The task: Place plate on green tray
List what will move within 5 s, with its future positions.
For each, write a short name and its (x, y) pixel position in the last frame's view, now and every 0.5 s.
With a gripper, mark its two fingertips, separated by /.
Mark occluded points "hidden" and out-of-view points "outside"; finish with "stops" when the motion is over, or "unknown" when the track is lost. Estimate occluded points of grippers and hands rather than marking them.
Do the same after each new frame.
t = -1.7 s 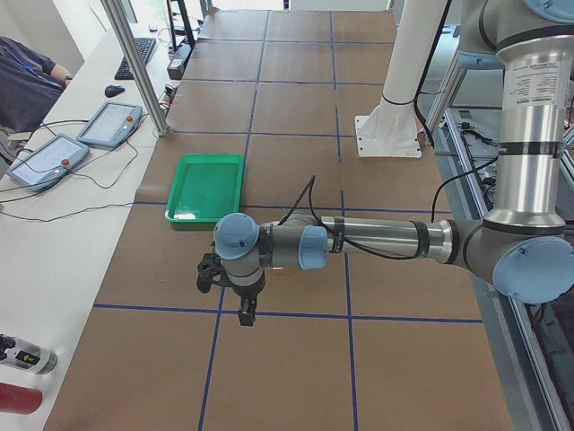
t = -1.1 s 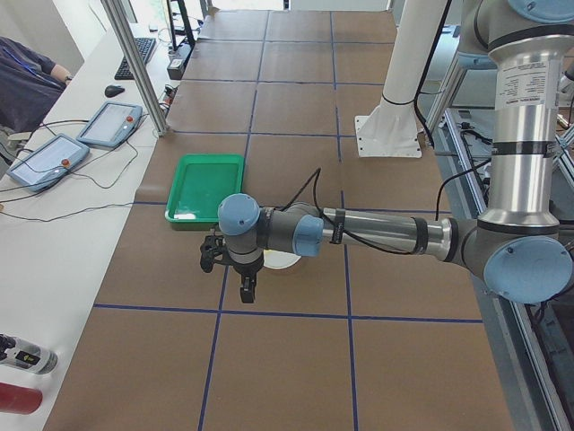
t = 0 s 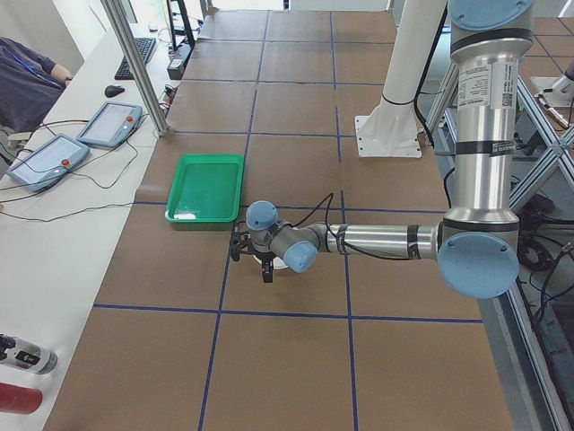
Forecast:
white plate with yellow utensil: (277, 245) (277, 245) (277, 245) (277, 245) (278, 239) (279, 231) (266, 210) (251, 190) (234, 190) (217, 189) (205, 189)
robot's left gripper: (267, 278)/(267, 253) (272, 278)/(273, 254) (273, 276)/(274, 258) (274, 275)/(274, 260) (275, 267)/(275, 266) (276, 256)/(276, 256) (276, 241)/(277, 240) (251, 217)/(251, 216) (220, 202)/(220, 201) (211, 204)/(211, 203) (212, 203)/(212, 202)

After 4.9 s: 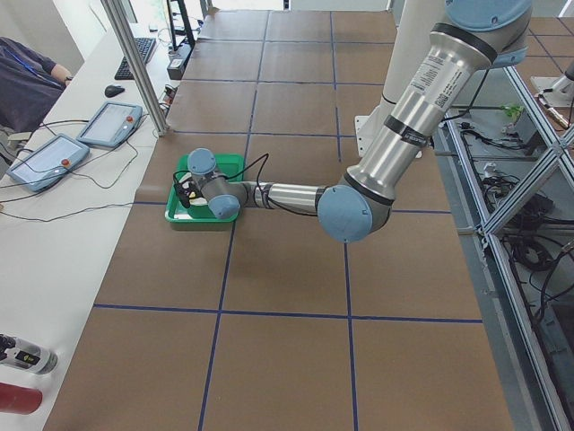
robot's left gripper: (212, 203)/(211, 203) (215, 203)/(213, 198) (215, 205)/(210, 183) (198, 200)/(201, 176) (191, 233)/(200, 208) (204, 288)/(216, 262) (242, 311)/(248, 280) (239, 310)/(243, 276) (243, 315)/(247, 281) stops

